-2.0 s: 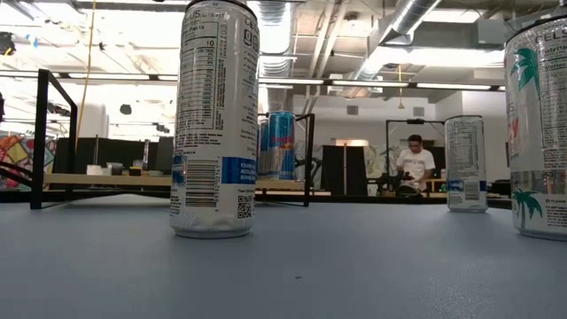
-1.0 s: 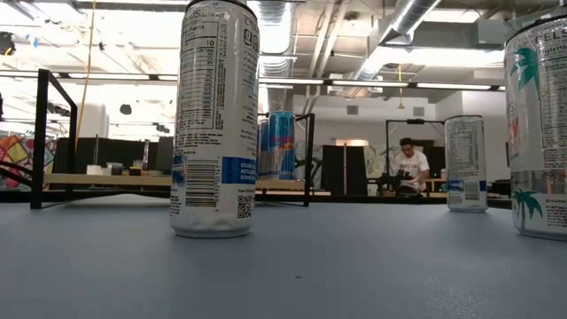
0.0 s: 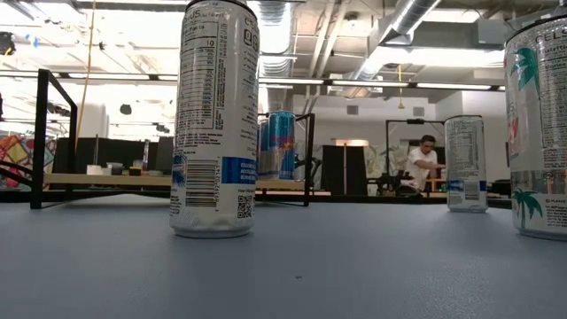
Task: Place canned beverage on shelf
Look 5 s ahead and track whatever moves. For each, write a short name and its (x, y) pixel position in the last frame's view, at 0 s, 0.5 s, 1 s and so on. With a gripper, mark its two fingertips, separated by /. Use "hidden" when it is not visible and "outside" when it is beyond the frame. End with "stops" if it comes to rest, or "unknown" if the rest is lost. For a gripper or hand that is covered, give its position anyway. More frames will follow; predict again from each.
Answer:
left gripper: outside outside outside outside outside outside (177, 32)/(217, 22) (177, 31)/(217, 22) (185, 23)/(220, 17) (190, 18)/(221, 13) (189, 19)/(221, 14)

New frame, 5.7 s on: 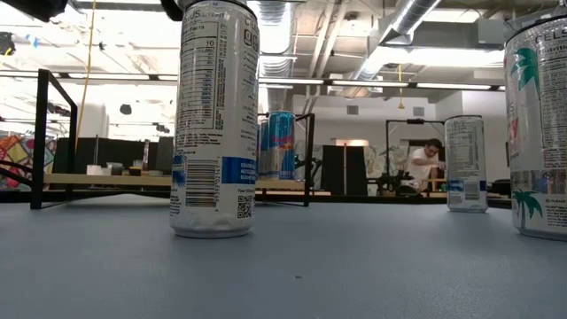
white Celsius can with teal palms: hidden hidden (226, 43) (229, 44) (229, 44) (228, 43) (228, 43) (227, 43) (219, 42) (198, 40) (196, 57)
left gripper: (186, 21)/(221, 16) (205, 32)/(221, 23) outside outside outside outside outside outside outside outside outside
right gripper: outside outside (221, 35)/(234, 46) (224, 37)/(236, 47) (224, 37)/(236, 47) (223, 36)/(235, 47) (222, 35)/(235, 46) (222, 35)/(234, 45) (234, 30)/(245, 39) (264, 21)/(271, 27) outside

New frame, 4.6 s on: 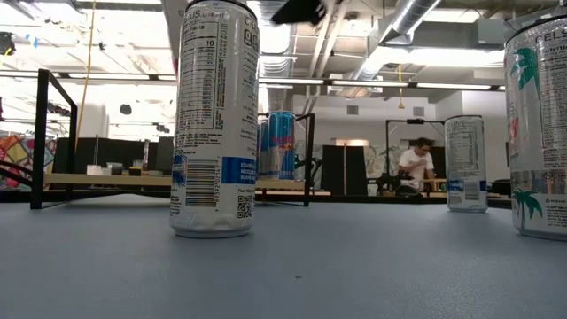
white Celsius can with teal palms: (194, 40) (197, 62) (199, 83) hidden hidden (198, 121) (198, 121) hidden hidden hidden hidden
left gripper: outside outside (188, 49)/(220, 44) (189, 82)/(221, 78) (187, 96)/(221, 91) (186, 99)/(221, 96) (186, 102)/(222, 99) (188, 115)/(225, 113) (188, 115)/(225, 113) (188, 117)/(227, 115) (186, 114)/(230, 112)

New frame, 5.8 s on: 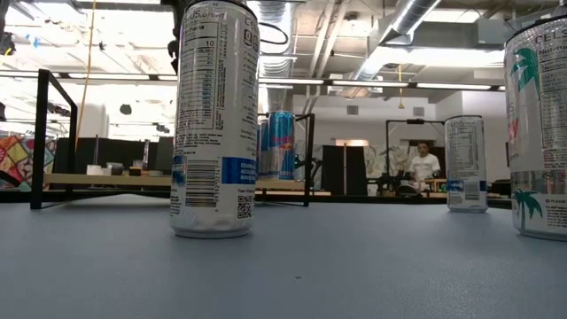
left gripper: (184, 108)/(234, 106) (190, 84)/(237, 82) (197, 89)/(238, 86) (202, 119)/(236, 115) (204, 126)/(236, 123) (204, 125)/(236, 122) (203, 118)/(235, 115) (202, 124)/(234, 120) (200, 129)/(232, 126) (203, 103)/(235, 99) outside

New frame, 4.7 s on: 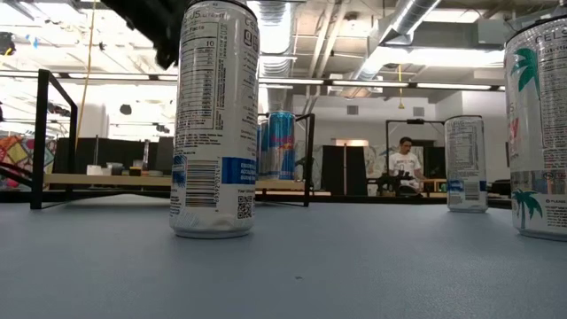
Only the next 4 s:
white Celsius can with teal palms: (551, 128) (551, 128) (551, 128) (551, 128) (551, 128) (551, 128) (504, 93) (446, 48) hidden
right gripper: outside outside outside (478, 47)/(547, 30) (485, 81)/(555, 70) (492, 115)/(564, 109) (464, 75)/(525, 73) (427, 16)/(474, 18) outside

